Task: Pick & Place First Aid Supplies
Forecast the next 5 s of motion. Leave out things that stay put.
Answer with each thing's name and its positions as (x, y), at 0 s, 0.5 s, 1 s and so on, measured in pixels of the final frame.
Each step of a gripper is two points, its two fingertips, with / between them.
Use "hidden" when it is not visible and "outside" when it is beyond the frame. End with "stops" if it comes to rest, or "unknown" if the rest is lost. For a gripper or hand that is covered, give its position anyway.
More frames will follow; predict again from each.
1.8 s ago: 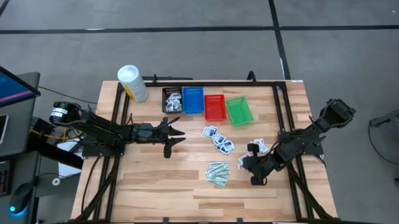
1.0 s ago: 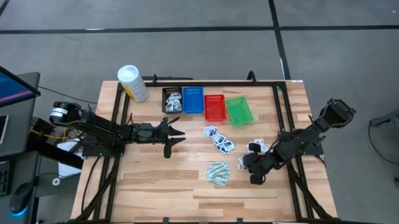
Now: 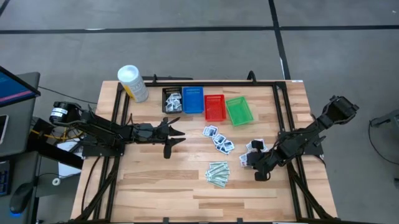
small white and red packet: (246, 162) (245, 162) hidden (236, 113) hidden hidden (239, 119) stops
robot's right gripper: (248, 163)/(248, 161) (243, 164)/(243, 164) (230, 133)/(230, 133) (236, 112)/(236, 112) (235, 113)/(236, 112) (238, 111)/(241, 108) (237, 142)/(237, 138) (242, 162)/(241, 157) (245, 159)/(244, 155) stops

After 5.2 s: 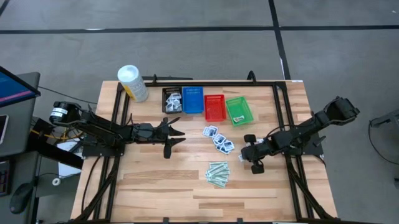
small white and red packet: (244, 157) (241, 159) (240, 159) (240, 159) (241, 158) (240, 159) (238, 159) (236, 157) (229, 144) (238, 119) (242, 110)
robot's right gripper: (244, 158)/(244, 158) (238, 160)/(238, 160) (236, 161)/(235, 159) (238, 162)/(237, 156) (241, 160)/(240, 154) (241, 159)/(241, 156) (241, 157)/(241, 157) (235, 156)/(235, 156) (228, 138)/(228, 138) (239, 118)/(239, 118) (242, 109)/(242, 109)

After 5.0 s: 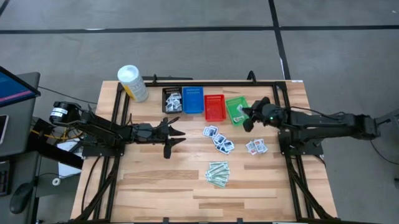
small white and red packet: (242, 110) (243, 112) (240, 113) (238, 115) stops
robot's right gripper: (242, 109)/(242, 109) (239, 111)/(241, 109) (241, 116)/(244, 113) (246, 142)/(248, 138) (249, 147)/(251, 143) (247, 147)/(250, 141) (246, 148)/(249, 141) (246, 147)/(249, 143) (246, 147)/(247, 144) (242, 145)/(243, 142) (241, 140)/(242, 138)

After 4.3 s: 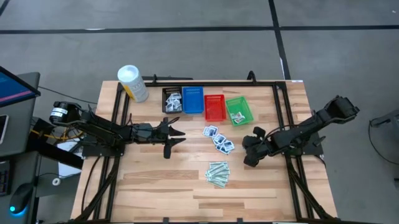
robot's right gripper: (244, 146)/(245, 143) (240, 141)/(242, 137) (242, 139)/(242, 139) (239, 137)/(239, 137) (233, 113)/(233, 113) (236, 104)/(236, 103) (236, 107)/(237, 105) (239, 128)/(239, 125) (247, 139)/(247, 136) (247, 144)/(248, 141) (246, 147)/(247, 142)

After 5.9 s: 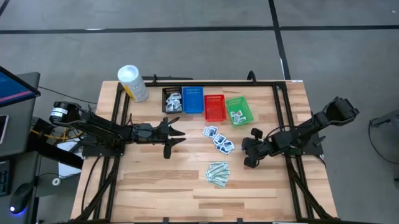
small white and red packet: (247, 147) (247, 147) (244, 148) (243, 148) (244, 148) (244, 148) (244, 148) (243, 146) (243, 123) (243, 108) (243, 105)
robot's right gripper: (243, 148)/(244, 147) (242, 147)/(242, 147) (239, 151)/(239, 147) (239, 150)/(239, 146) (240, 152)/(242, 145) (241, 149)/(242, 146) (242, 148)/(242, 147) (239, 144)/(239, 144) (238, 123)/(238, 123) (242, 105)/(242, 105) (242, 103)/(242, 103)

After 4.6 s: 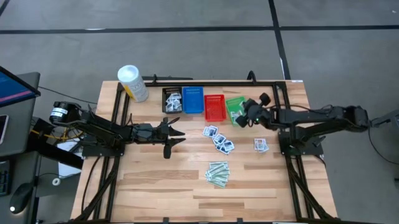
small white and red packet: (243, 105) (243, 105) (236, 113) stops
robot's right gripper: (243, 103)/(243, 103) (242, 104)/(243, 103) (242, 107)/(245, 104) (244, 132)/(245, 129) (260, 146)/(262, 142) (261, 153)/(262, 149) (257, 154)/(257, 151) (253, 157)/(254, 154) (251, 154)/(252, 150) (245, 155)/(245, 149) (260, 150)/(262, 145)

